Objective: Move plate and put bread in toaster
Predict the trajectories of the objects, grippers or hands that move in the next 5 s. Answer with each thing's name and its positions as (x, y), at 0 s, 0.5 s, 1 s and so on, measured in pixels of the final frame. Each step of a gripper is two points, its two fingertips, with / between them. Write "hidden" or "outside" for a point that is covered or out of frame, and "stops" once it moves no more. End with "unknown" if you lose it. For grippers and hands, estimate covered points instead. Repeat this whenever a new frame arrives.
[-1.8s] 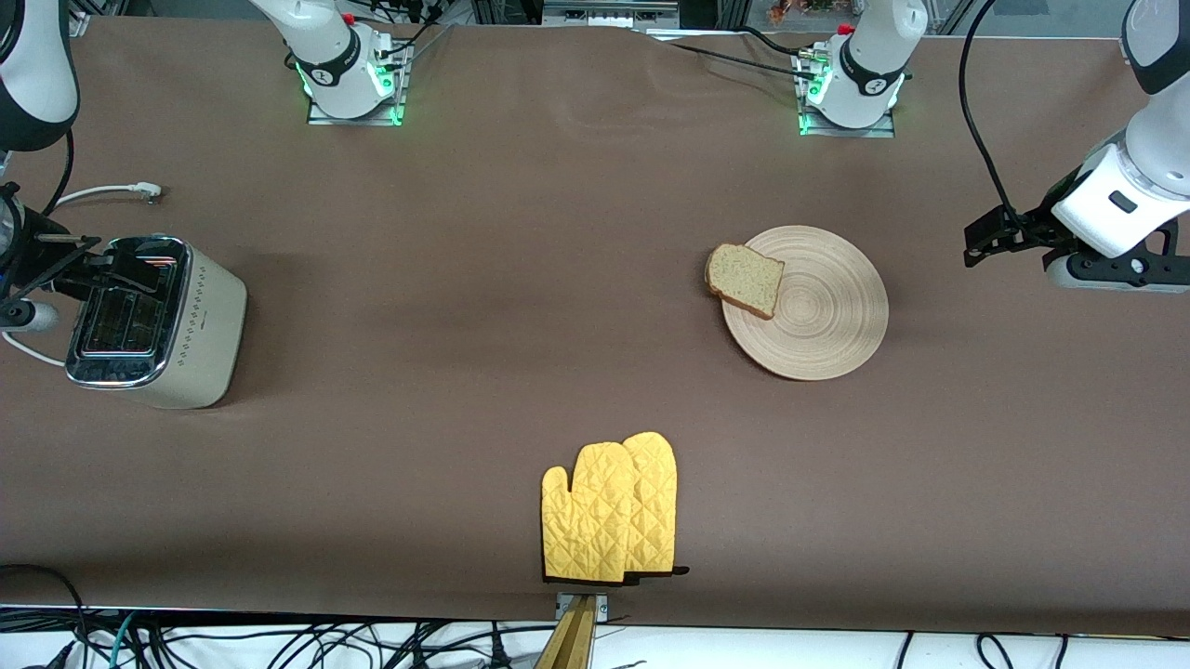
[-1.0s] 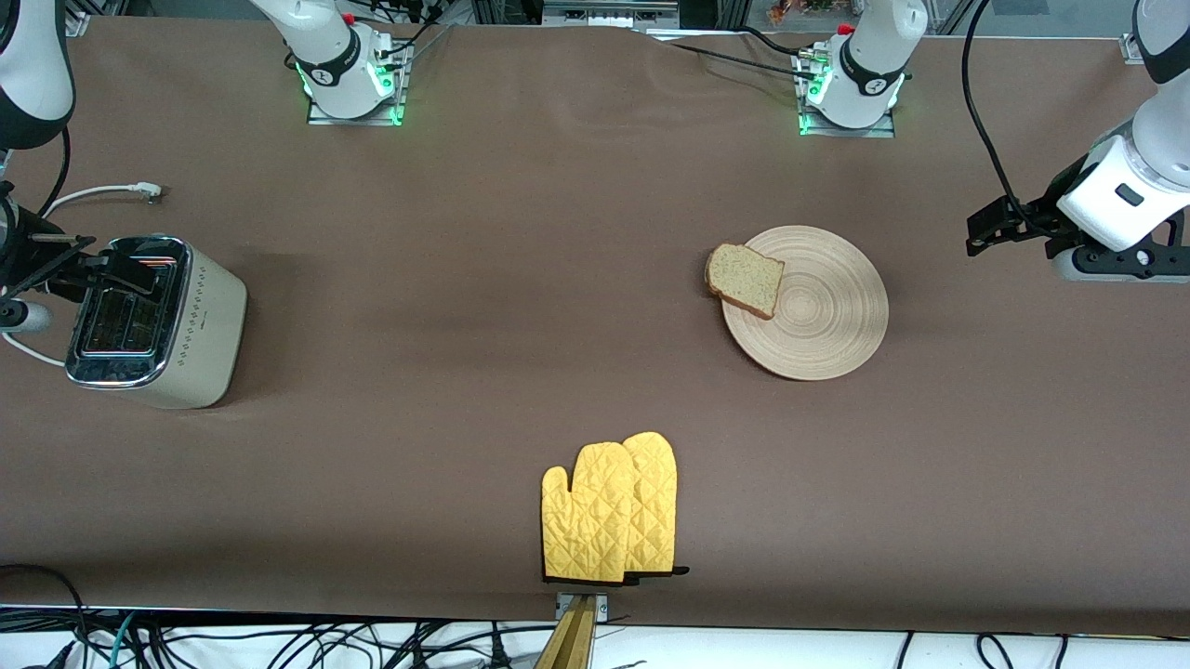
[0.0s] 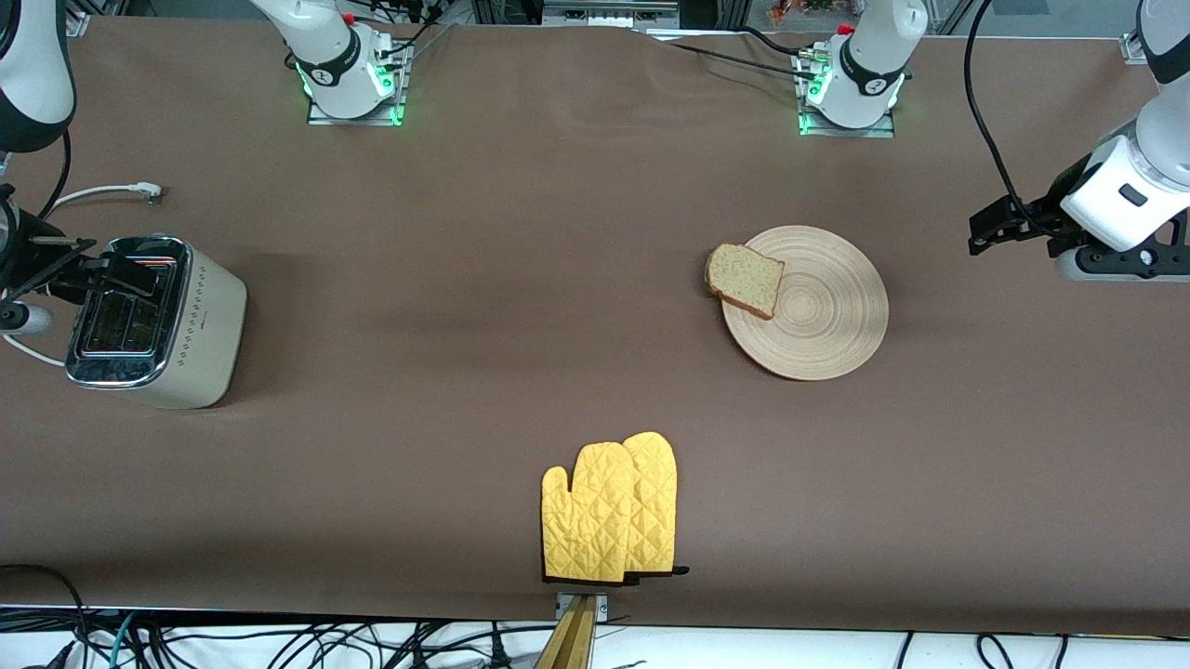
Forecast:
robot's left gripper: (974, 247)/(1046, 249) (974, 248)/(1045, 249) (974, 248)/(1045, 249) (973, 248)/(1045, 249) (973, 248)/(1045, 249) (968, 251)/(1039, 252) (937, 269)/(1003, 271) (937, 283)/(989, 282) (947, 307)/(970, 313) (924, 315)/(928, 330) (899, 309)/(899, 321)

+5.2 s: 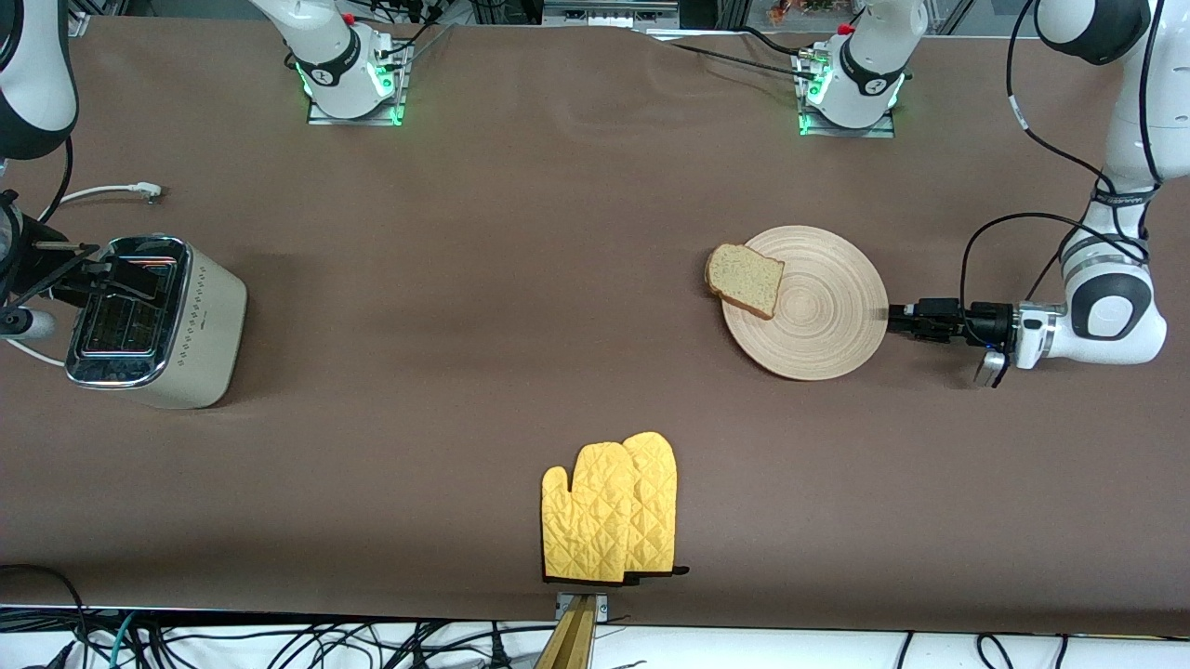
round wooden plate: (805, 303) (805, 303) (805, 303) (798, 317) (692, 358) (645, 357) (604, 350) stops
slice of bread: (746, 279) (748, 280) (749, 281) (739, 295) (633, 341) (588, 341) (550, 337) stops
robot's left gripper: (890, 310)/(889, 322) (866, 312)/(866, 319) (865, 315)/(865, 317) (861, 328)/(861, 329) (767, 361)/(767, 362) (682, 349)/(684, 350) (664, 341)/(668, 344) (695, 343)/(711, 357) (755, 340)/(774, 356) (806, 337)/(841, 349) (861, 329)/(906, 341)
robot's right gripper: (90, 301)/(158, 302) (90, 301)/(158, 302) (89, 301)/(157, 302) (94, 305)/(162, 306) (109, 310)/(174, 310) (136, 313)/(200, 312) (179, 321)/(237, 318) (261, 331)/(304, 331) (358, 333)/(386, 340) (435, 337)/(464, 344) (475, 342)/(503, 349)

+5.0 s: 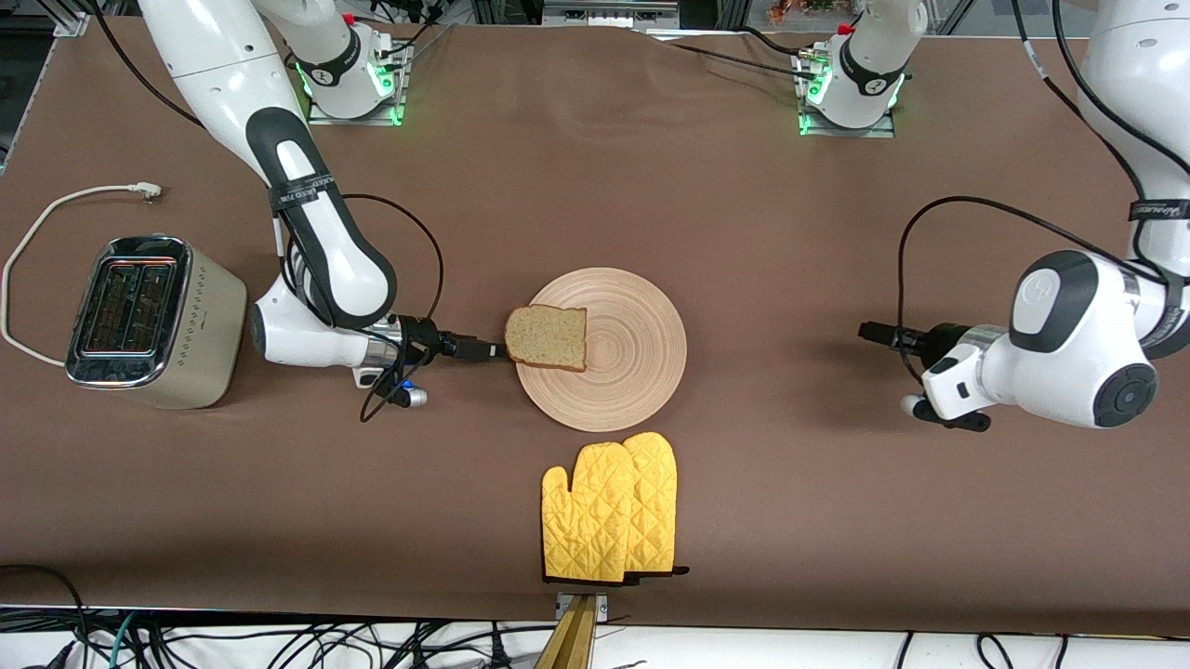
slice of bread: (547, 336) (547, 336) (547, 336) (556, 338) (554, 340) (543, 344) (491, 341) (322, 322) (178, 285) (103, 269) (93, 288)
robot's left gripper: (864, 328)/(910, 339) (897, 309)/(946, 320) (924, 323)/(981, 328) (972, 313)/(1040, 314) (994, 294)/(1068, 292) (1011, 217)/(1083, 219) (976, 228)/(1051, 234) (975, 240)/(1048, 245) stops
robot's right gripper: (476, 342)/(504, 349) (488, 340)/(515, 348) (499, 337)/(525, 343) (520, 337)/(527, 337) (521, 339)/(525, 339) (512, 347)/(514, 347) (462, 343)/(465, 343) (285, 323)/(289, 323) (141, 280)/(146, 281) (49, 262)/(55, 263) (58, 291)/(63, 292)

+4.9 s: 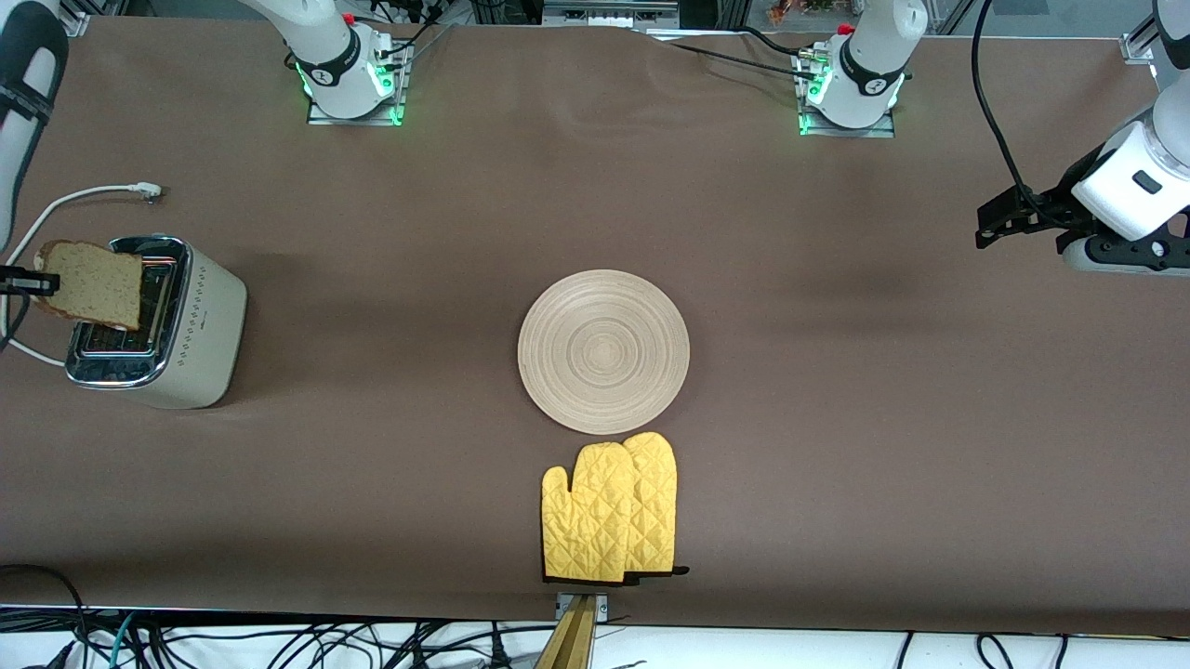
slice of bread: (89, 284) (105, 300) (124, 309) (142, 307) stops
robot's right gripper: (52, 282)/(58, 282) (67, 300)/(72, 300) (92, 312)/(97, 312) (91, 319)/(131, 323) (83, 329)/(146, 334) (126, 335)/(190, 330) (124, 319)/(193, 302) (74, 295)/(146, 282) (92, 282)/(163, 274) (91, 276)/(160, 276) unknown

